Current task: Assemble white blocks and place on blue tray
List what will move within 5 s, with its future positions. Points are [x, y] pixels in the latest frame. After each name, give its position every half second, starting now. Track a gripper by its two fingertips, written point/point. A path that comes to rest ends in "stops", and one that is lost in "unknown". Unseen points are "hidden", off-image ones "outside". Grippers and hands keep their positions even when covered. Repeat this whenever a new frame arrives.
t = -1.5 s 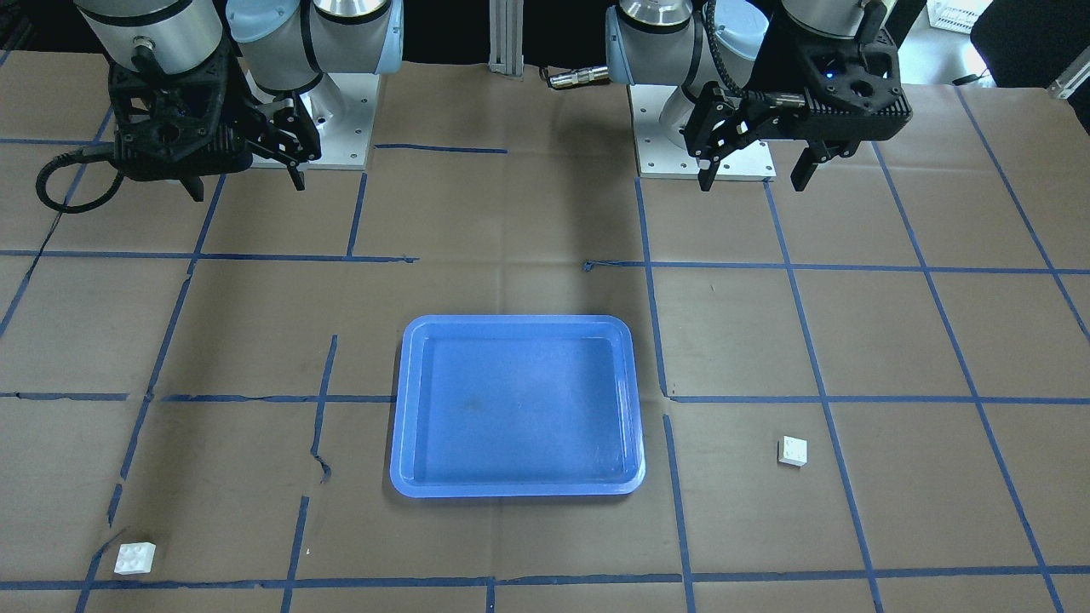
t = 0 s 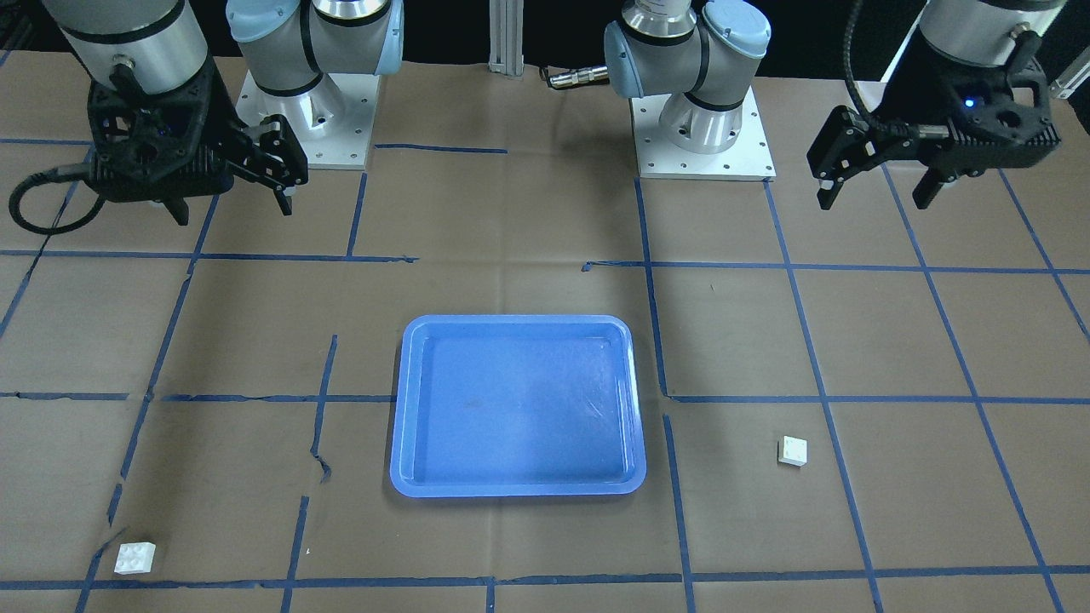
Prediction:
white block: [792, 451] [792, 451] [792, 451] [792, 452] [792, 453] [792, 454] [715, 440] [589, 415] [566, 406] [549, 399] [533, 391]
robot's left gripper: [926, 245]/[842, 241] [905, 360]/[833, 354] [863, 419]/[799, 413] [826, 449]/[766, 439] [812, 457]/[771, 448] [804, 460]/[781, 451] [738, 467]/[719, 448] [596, 431]/[588, 409] [527, 399]/[526, 378] stops
robot's right gripper: [270, 230]/[175, 251] [190, 294]/[109, 354] [112, 378]/[59, 461] [105, 471]/[71, 557] [134, 518]/[110, 597] [147, 522]/[128, 598] [140, 520]/[121, 595] [141, 533]/[127, 586] [138, 544]/[128, 578] [121, 547]/[113, 578] [138, 533]/[130, 565]

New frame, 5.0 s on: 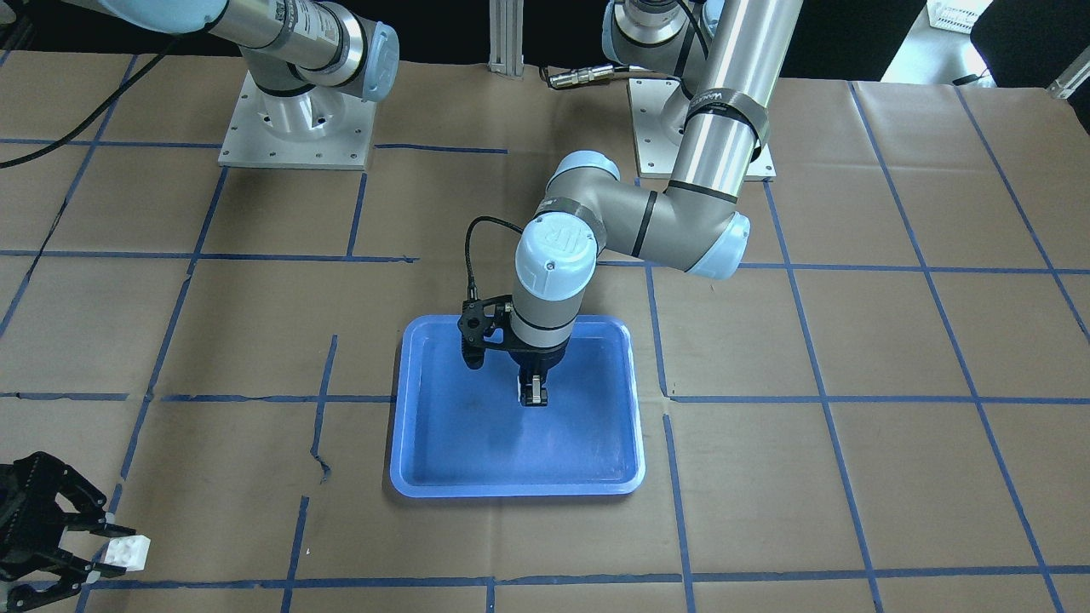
white block: [128, 552] [183, 508] [239, 464] [333, 444] [427, 424] [495, 409] [499, 403] [504, 397] [510, 391] stops
robot's left gripper: [527, 399]/[526, 377] [531, 407]/[529, 368] [546, 390]/[539, 341] [593, 310]/[576, 256] [663, 249]/[617, 197] [727, 226]/[649, 197] [781, 198]/[697, 186] [795, 184]/[712, 178] stops
robot's right gripper: [145, 528]/[137, 560] [210, 469]/[204, 498] [272, 443]/[266, 470] [352, 425]/[348, 452] [455, 407]/[452, 431] [499, 399]/[498, 420] [503, 393]/[502, 413] [509, 383]/[508, 404] stops

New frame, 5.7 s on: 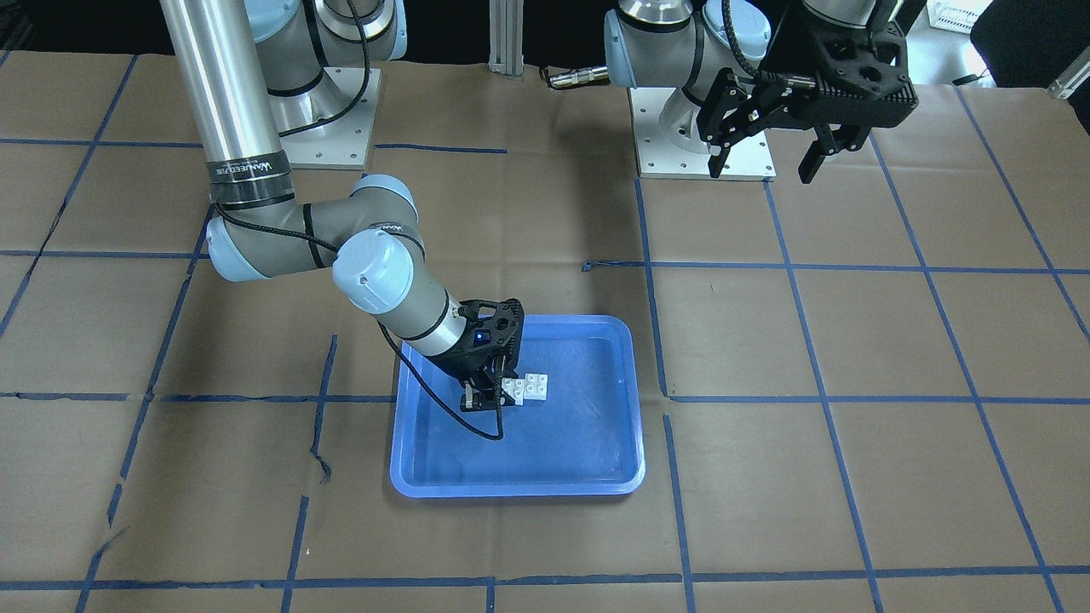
robot's right gripper: [515, 380]/[512, 401] [515, 379]/[512, 400] [517, 378]/[514, 399] [517, 378]/[514, 399] [517, 377]/[514, 398] [517, 375]/[513, 400] [517, 366]/[510, 409] [517, 361]/[506, 418] [492, 346]/[476, 410] [416, 351]/[376, 418] [327, 347]/[250, 396]

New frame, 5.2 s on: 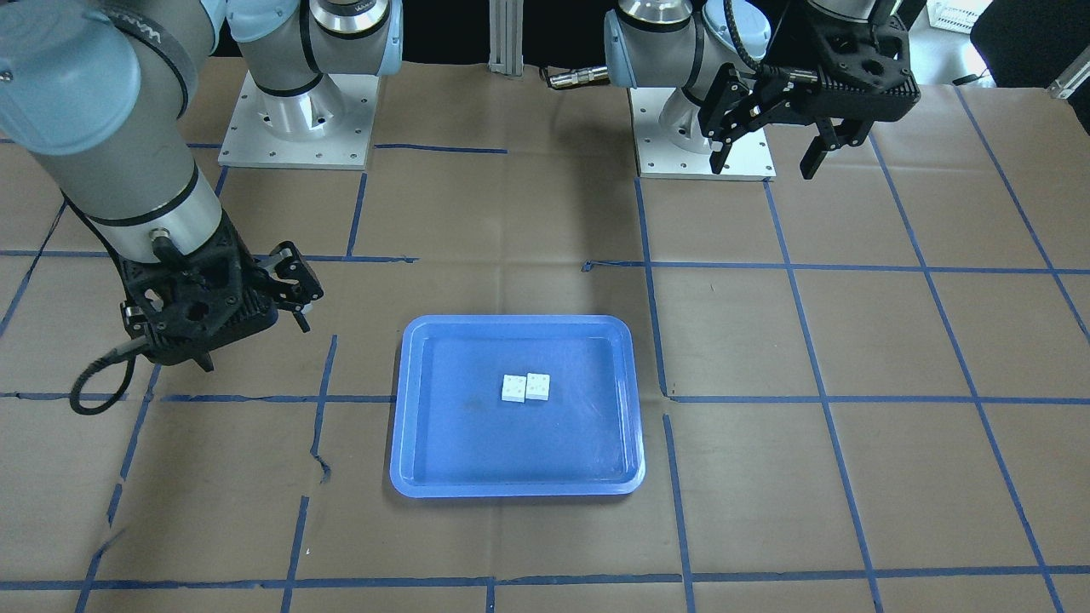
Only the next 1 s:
robot's right gripper: [305, 328]/[219, 364] [288, 250]/[196, 263] [296, 216]/[205, 220]

